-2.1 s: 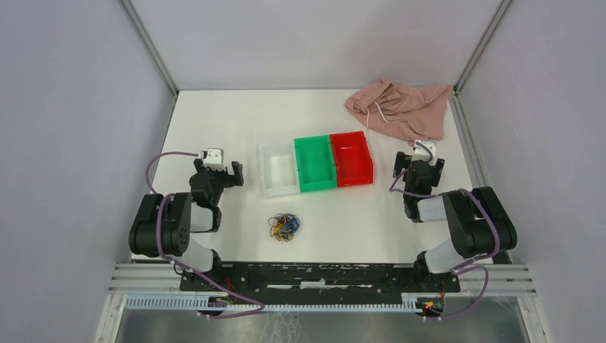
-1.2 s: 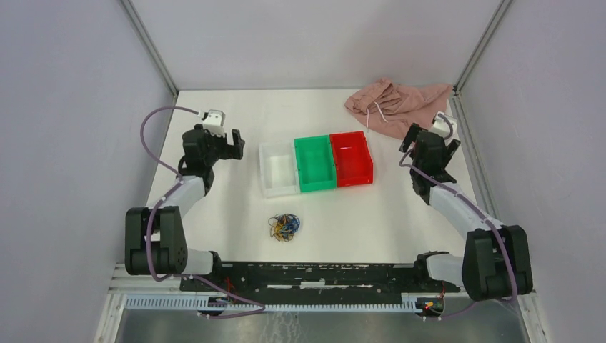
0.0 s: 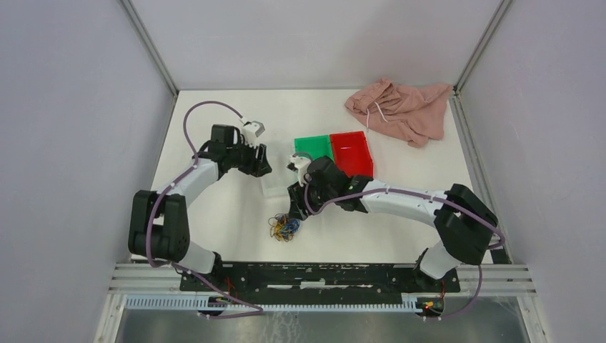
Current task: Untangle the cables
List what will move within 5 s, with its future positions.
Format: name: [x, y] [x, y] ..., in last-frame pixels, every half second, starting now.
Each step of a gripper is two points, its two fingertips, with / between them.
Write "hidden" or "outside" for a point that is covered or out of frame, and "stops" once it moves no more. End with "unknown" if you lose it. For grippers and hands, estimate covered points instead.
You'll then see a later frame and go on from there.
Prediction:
tangled cable bundle: [284, 226] [284, 226] [286, 220] [271, 219] [267, 213] [262, 213] [263, 210] [265, 207] [263, 204] [264, 206] [270, 207]
blue cable: [286, 225] [286, 225] [288, 218] [273, 217] [269, 211] [264, 211] [265, 208] [266, 205] stops
brown cable: [283, 226] [283, 226] [285, 220] [270, 219] [266, 213] [261, 213] [262, 210] [264, 207] [263, 204] [263, 207] [270, 208]
robot's left gripper: [261, 165]/[271, 170] [266, 154]/[272, 157] [253, 136]/[272, 147] [249, 168]/[260, 191] [257, 183]/[264, 202] [262, 192]/[264, 198] [263, 192]/[263, 192] [265, 188]/[265, 188] [266, 183]/[266, 183] [265, 173]/[265, 173] [261, 156]/[261, 156]
robot's right gripper: [290, 215]/[298, 208] [288, 217]/[291, 214] [286, 207]/[286, 207] [273, 199]/[273, 199] [263, 199]/[263, 199] [256, 196]/[256, 196] [253, 195]/[256, 194] [274, 185]/[281, 185] [260, 192]/[270, 190] [266, 190]/[272, 189] [286, 205]/[291, 204]

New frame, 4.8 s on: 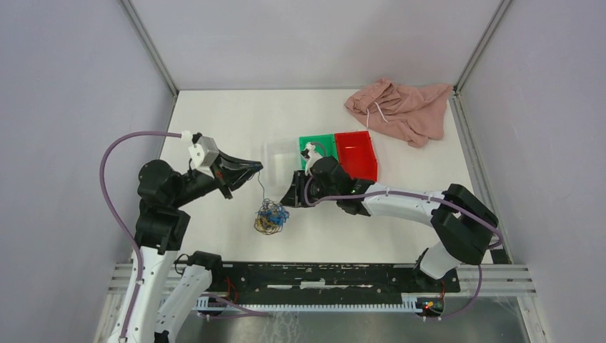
tangled cable bundle: [272, 217] [267, 188] [262, 205] [268, 199] [270, 207] [271, 218] [275, 222] stops
blue cable: [271, 210] [264, 185] [260, 199] [266, 193] [268, 197] [265, 195] [254, 178] [227, 155] [193, 131] [159, 123] [134, 140]
brown cable: [271, 218] [267, 189] [262, 206] [268, 200] [270, 207] [270, 218] [274, 222] stops
robot's left gripper: [262, 163]/[262, 163] [260, 149]/[260, 149] [261, 152]/[261, 152] [262, 154]/[262, 154] [260, 146]/[260, 146] [255, 127]/[255, 127] [229, 79]/[229, 79] [197, 36]/[197, 36] outside outside outside
robot's right gripper: [281, 202]/[287, 202] [289, 204]/[303, 200] [274, 197]/[283, 176] [242, 187]/[245, 174] [243, 189]/[244, 187] [251, 201]/[254, 196] [258, 207]/[263, 202] [263, 211]/[270, 205] [263, 212]/[271, 204] [265, 213]/[274, 206] [273, 216]/[284, 209]

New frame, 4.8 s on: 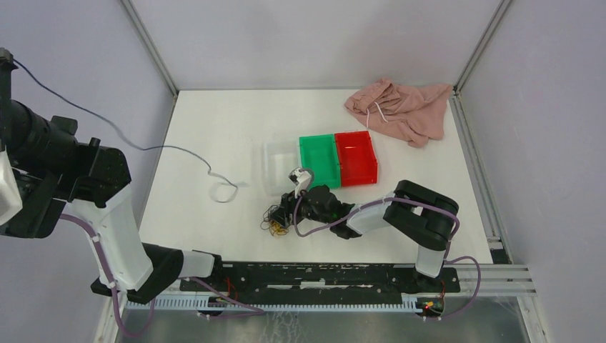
blue cable: [134, 140] hidden hidden hidden [248, 138] [253, 124] [259, 112] [267, 124] [275, 137] [280, 152] [282, 159]
robot's left gripper: outside outside [202, 45]/[202, 45] [227, 55]/[227, 55] [225, 43]/[225, 43] [239, 33]/[239, 33] [247, 26]/[247, 26] [251, 27]/[251, 27] [263, 44]/[263, 44] [270, 105]/[270, 105] [282, 124]/[282, 124]
robot's right gripper: [270, 215]/[279, 208] [281, 212]/[293, 204] [262, 189]/[275, 175] [265, 167]/[280, 156] [293, 150]/[311, 145] [295, 153]/[313, 149] [298, 155]/[316, 151] [302, 157]/[320, 154] [306, 156]/[324, 153] [309, 152]/[328, 150] [312, 153]/[331, 151]

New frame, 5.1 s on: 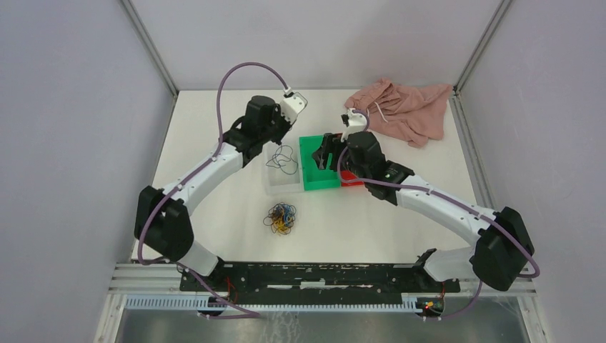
robot's left gripper: [286, 125]/[286, 125] [286, 141]/[287, 142] [276, 135]/[287, 149] [265, 128]/[280, 147] [254, 155]/[267, 176] [253, 166]/[263, 187] [257, 204]/[257, 226] [275, 200]/[271, 215] [279, 201]/[275, 209] [278, 206]/[278, 206] [277, 197]/[277, 197]
robot's right gripper: [314, 153]/[333, 151] [320, 151]/[339, 150] [321, 154]/[340, 153] [299, 186]/[314, 181] [284, 224]/[295, 213] [284, 217]/[294, 208] [298, 207]/[303, 205] [295, 209]/[301, 207] [295, 208]/[300, 206] [294, 206]/[300, 204] [294, 200]/[302, 197]

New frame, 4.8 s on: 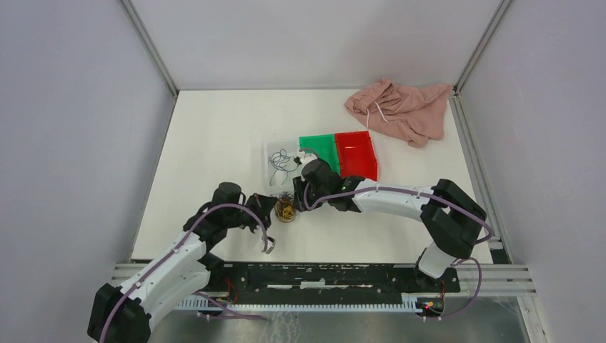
tangled cable bundle: [286, 208] [283, 208] [279, 207] [275, 211] [270, 215] [269, 218] [272, 218] [274, 210] [282, 204] [283, 206] [286, 211]
brown cable: [285, 208] [282, 206] [278, 203] [275, 202] [272, 200] [272, 194] [273, 183] [273, 179] [278, 175] [279, 174] [279, 166]
robot's left gripper: [277, 200]/[277, 200] [275, 191]/[275, 191] [274, 180]/[274, 180] [275, 178]/[275, 178] [277, 166]/[277, 166] [281, 146]/[281, 146] [272, 119]/[272, 119] [268, 125]/[268, 125] [272, 126]/[272, 126] [274, 124]/[274, 124] [270, 101]/[270, 101]
robot's right gripper: [294, 205]/[300, 203] [295, 193]/[309, 184] [283, 189]/[293, 176] [277, 192]/[287, 178] [269, 181]/[280, 170] [265, 191]/[275, 181] [278, 202]/[288, 194] [289, 190]/[304, 177] [279, 192]/[291, 173] [260, 187]/[268, 174] [269, 206]/[275, 199]

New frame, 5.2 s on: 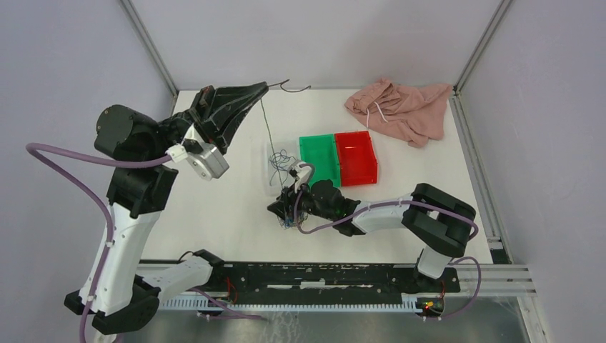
tangled cable bundle: [290, 213] [288, 211] [293, 217] [297, 222] [298, 225] [300, 231] [301, 238] [301, 244] stops
brown cable: [280, 159] [265, 122] [221, 123] [188, 122] [228, 104] [219, 111] [240, 118] [261, 124] [292, 124] [305, 91] [339, 92]
robot's left gripper: [268, 85]/[268, 85] [231, 21]/[231, 21] outside outside outside [160, 1]/[160, 1] [190, 22]/[190, 22] [238, 65]/[238, 65] [274, 54]/[274, 54] [293, 25]/[293, 25] [330, 21]/[330, 21]
robot's right gripper: [268, 207]/[276, 199] [272, 207]/[281, 200] [281, 211]/[289, 207] [289, 212]/[301, 208] [283, 204]/[298, 191] [279, 192]/[292, 170] [267, 180]/[276, 157] [289, 141]/[289, 141] [307, 149]/[324, 136] [308, 148]/[327, 135] [330, 110]/[347, 105]

